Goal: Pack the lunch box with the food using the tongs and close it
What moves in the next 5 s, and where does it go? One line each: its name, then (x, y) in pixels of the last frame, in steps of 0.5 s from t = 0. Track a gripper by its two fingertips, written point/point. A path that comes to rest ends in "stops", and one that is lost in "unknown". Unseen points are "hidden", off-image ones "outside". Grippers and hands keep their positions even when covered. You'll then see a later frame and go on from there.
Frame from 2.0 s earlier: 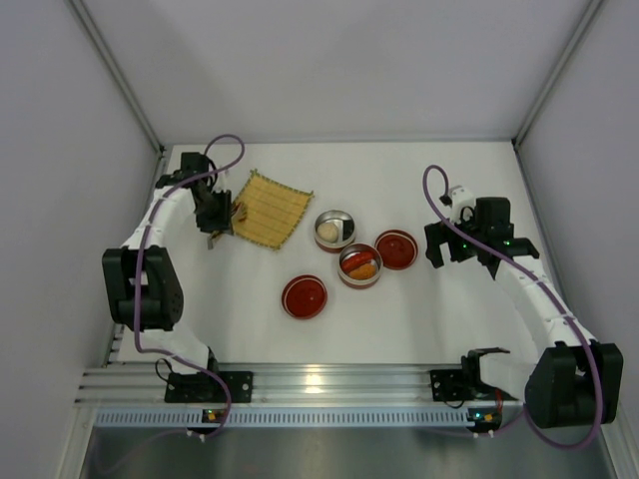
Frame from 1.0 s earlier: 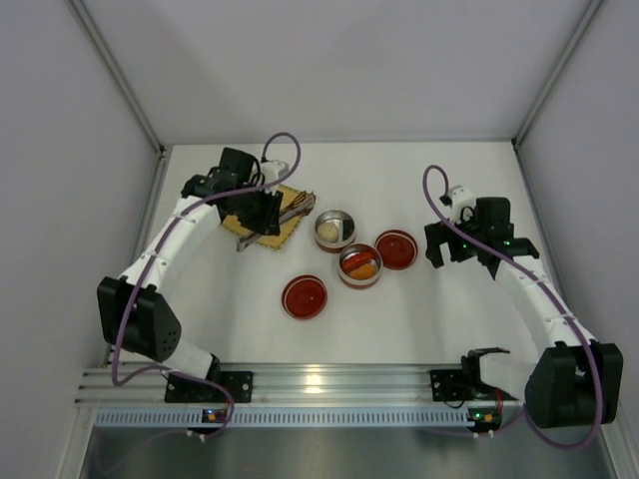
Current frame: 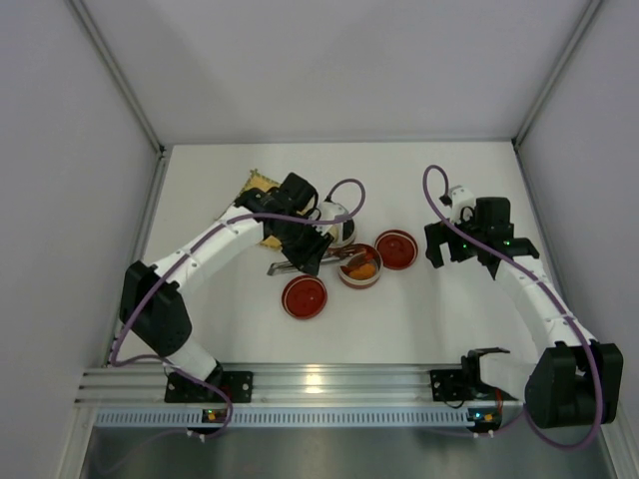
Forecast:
metal tongs: (318, 261) (309, 253) (252, 205) (240, 223) (236, 239) (238, 247) (240, 253) stops
robot's left gripper: (309, 267)/(317, 275) (311, 266)/(319, 275) (249, 210)/(260, 212) (232, 233)/(244, 235) (229, 247)/(243, 250) (225, 264)/(242, 270) (222, 266)/(247, 276) (216, 215)/(243, 232) (282, 279)/(299, 310) (300, 294)/(316, 327) (304, 297)/(312, 322)

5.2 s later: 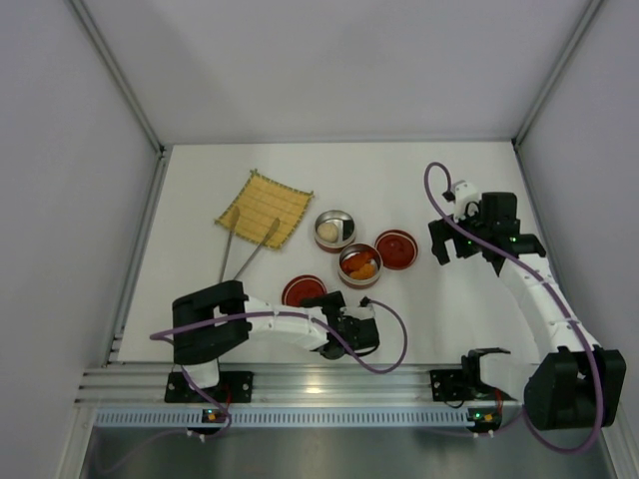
round red lid: (305, 296) (307, 279) (316, 237) (327, 209) (326, 204) (307, 191) (307, 187) (311, 187) (310, 188) (311, 186) (321, 181)
robot's left gripper: (304, 300)/(311, 320) (304, 301)/(306, 306) (316, 248)/(319, 254) (325, 232)/(328, 238) (330, 230)/(334, 236) (313, 214)/(317, 219) (310, 211)/(315, 216) (313, 209)/(317, 214) (313, 208)/(318, 213) (306, 208)/(312, 213) (268, 202)/(302, 226)
robot's right gripper: (434, 250)/(466, 235) (430, 250)/(461, 236) (404, 229)/(427, 221) (374, 191)/(379, 194) (343, 193)/(339, 205) (338, 195)/(335, 206) (323, 191)/(318, 201) (313, 193)/(309, 202) (308, 191)/(305, 198) (303, 198)/(303, 199) (327, 181)/(327, 181)

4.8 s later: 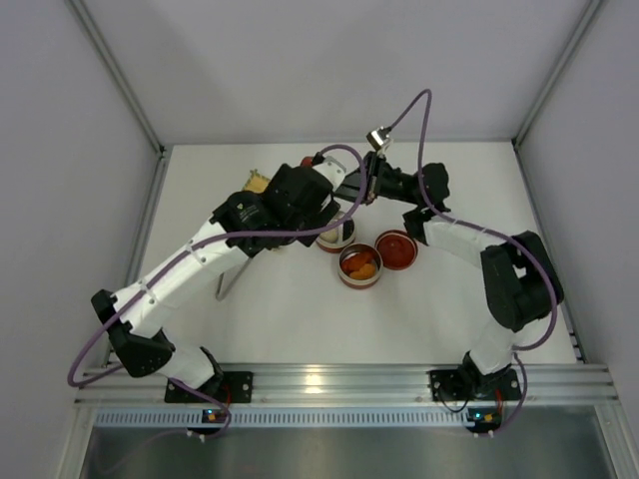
round red lid: (318, 180) (329, 183) (362, 206) (362, 239) (358, 249) (358, 252) (359, 258) stops
robot's left gripper: (277, 200)/(307, 223) (237, 184)/(277, 201) (212, 201)/(248, 204) (236, 227)/(266, 229) (234, 234)/(265, 236) (234, 236)/(265, 238) stops
robot's right gripper: (324, 188)/(324, 188) (339, 184)/(340, 184) (374, 206)/(375, 204) (370, 236)/(371, 235) (363, 242)/(363, 241) (363, 247)/(363, 245) (362, 253)/(362, 252) stops

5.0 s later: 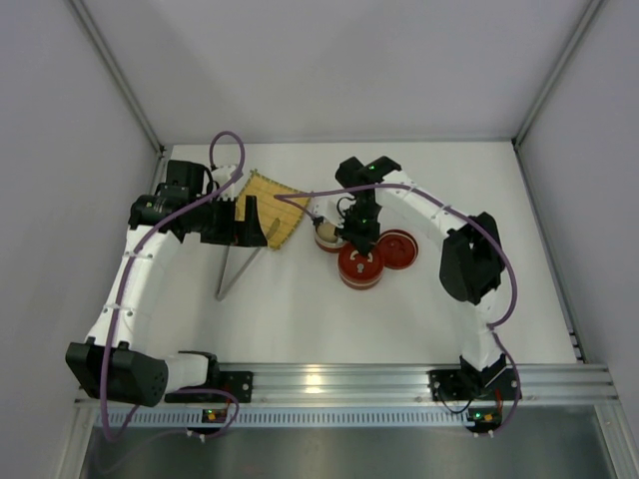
round red lid: (360, 261) (361, 263) (361, 262) (361, 264) (363, 268) (367, 280) (364, 288) (357, 287) stops
red steel container with orange food: (360, 267) (360, 267) (360, 267) (361, 268) (363, 272) (367, 285) (364, 293) (357, 292) stops
robot's right gripper: (364, 255)/(364, 254) (365, 257)/(365, 256) (366, 256)/(366, 255) (365, 256)/(365, 255) (372, 270)/(372, 268) (375, 282)/(376, 282) (368, 291)/(369, 290) (357, 291)/(364, 286) (358, 280)/(365, 274) (368, 268)/(376, 261) (369, 270)/(374, 266)

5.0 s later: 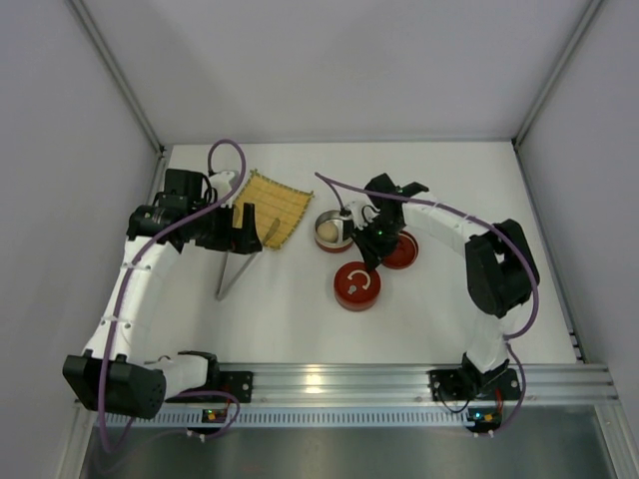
round red lid: (356, 283) (340, 300) (313, 311) (302, 311) stops
round red lid: (396, 249) (396, 249) (396, 249) (396, 249) (396, 249) (396, 249) (396, 249) (397, 251) (397, 254) (373, 263) (346, 272)
red steel container with orange food: (356, 288) (340, 305) (314, 317) (303, 316) stops
robot's left gripper: (229, 243)/(261, 247) (224, 240)/(256, 243) (221, 237)/(253, 239) (222, 235)/(254, 237) (229, 229)/(258, 236) (231, 228)/(260, 236) (231, 229)/(260, 237) (231, 228)/(260, 237) (236, 222)/(263, 235) (275, 220)/(278, 260) (331, 263)/(311, 300)
robot's right gripper: (369, 270)/(373, 266) (351, 284)/(352, 283) (322, 294)/(324, 292) (311, 283)/(315, 279) (373, 214)/(381, 209) (404, 263)/(413, 251) (397, 269)/(403, 257) (394, 270)/(396, 263) (391, 272)/(391, 271) (378, 266)/(378, 265) (355, 291)/(355, 290)

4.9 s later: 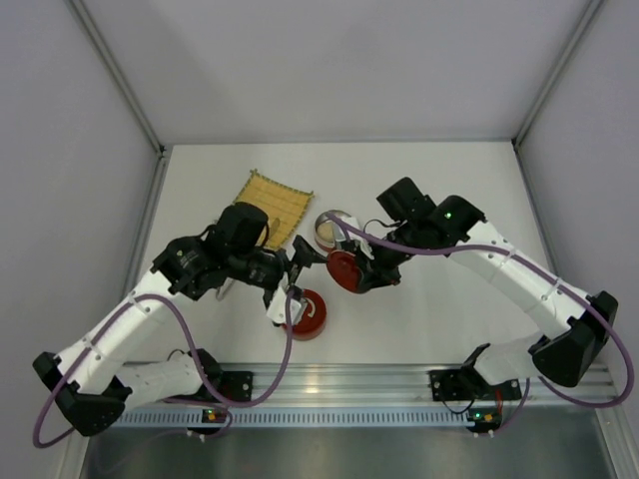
round red lid: (346, 271) (339, 276) (336, 283) (336, 268) (328, 225) (331, 220) (328, 220) (326, 220) (323, 222) (315, 225) (315, 225)
robot's left gripper: (328, 262)/(309, 300) (338, 257)/(322, 288) (333, 276)/(329, 283) (331, 268)/(329, 278) (308, 209)/(314, 213) (326, 219)/(331, 220) (322, 216)/(326, 216) (319, 218)/(323, 218) (320, 219)/(324, 218) (314, 216)/(318, 215) (314, 216)/(318, 215)
robot's right gripper: (357, 290)/(357, 289) (350, 296)/(349, 295) (347, 299)/(346, 298) (361, 246)/(363, 221) (382, 200)/(398, 173) (347, 212)/(355, 195) (338, 216)/(349, 196) (335, 220)/(345, 201) (325, 232)/(335, 210) (322, 238)/(326, 226) (324, 227)/(330, 214)

